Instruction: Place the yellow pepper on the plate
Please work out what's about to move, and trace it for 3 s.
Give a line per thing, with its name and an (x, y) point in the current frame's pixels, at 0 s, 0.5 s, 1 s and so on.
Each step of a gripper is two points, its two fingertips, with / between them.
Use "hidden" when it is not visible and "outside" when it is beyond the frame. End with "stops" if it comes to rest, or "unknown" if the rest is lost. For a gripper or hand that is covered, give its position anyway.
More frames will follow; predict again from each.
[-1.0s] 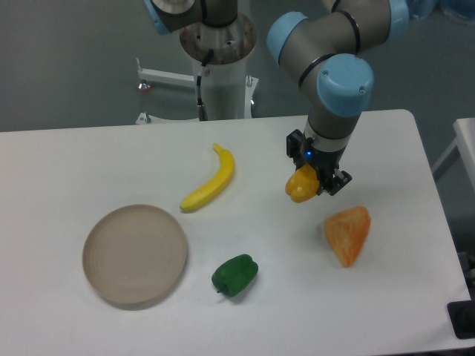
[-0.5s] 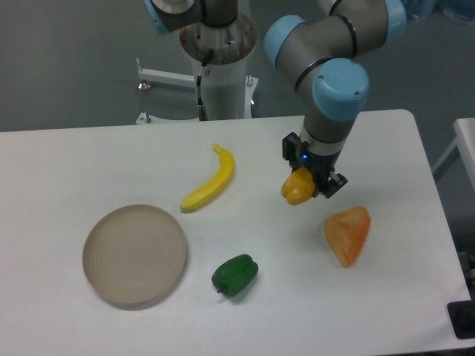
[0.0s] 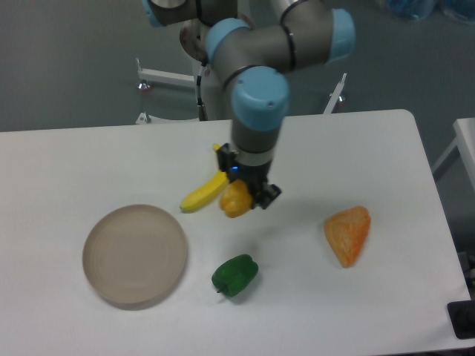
yellow pepper: (238, 197) (164, 228) (142, 243) (143, 251) stops
gripper: (248, 199)/(243, 195) (171, 230)/(167, 226) (147, 243)/(140, 236) (157, 255)/(129, 228) (198, 232)/(169, 205) (267, 202)/(237, 174) (305, 193)/(278, 163)

